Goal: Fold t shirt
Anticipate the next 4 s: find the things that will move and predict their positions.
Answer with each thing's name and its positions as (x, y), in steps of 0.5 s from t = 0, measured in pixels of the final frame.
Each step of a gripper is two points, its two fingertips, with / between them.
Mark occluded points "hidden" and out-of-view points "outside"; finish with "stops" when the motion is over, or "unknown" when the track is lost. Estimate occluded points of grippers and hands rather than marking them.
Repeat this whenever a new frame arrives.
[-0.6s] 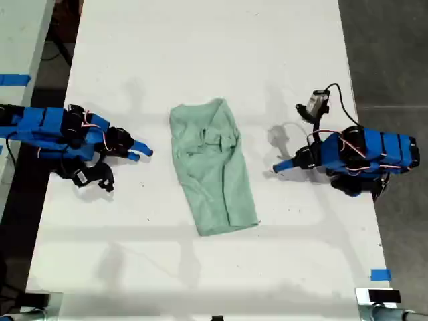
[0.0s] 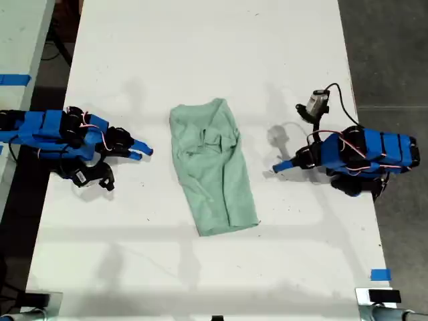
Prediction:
green t-shirt: (212, 167) (212, 167) (212, 167) (212, 167) (212, 169) (213, 171) (214, 180) (210, 152) (209, 150)
robot's left gripper: (147, 156)/(141, 158) (166, 173)/(158, 173) (208, 221)/(198, 219) (205, 236)/(195, 234) (207, 236)/(197, 234) (209, 234)/(208, 234) (205, 242)/(205, 242) (221, 165)/(221, 165) (195, 90)/(182, 95)
robot's right gripper: (286, 165)/(279, 167) (289, 162)/(278, 168) (279, 183)/(263, 194) (268, 191)/(252, 202) (257, 198)/(242, 207) (246, 212)/(245, 213) (242, 212)/(241, 213) (232, 150)/(230, 151) (260, 97)/(247, 99)

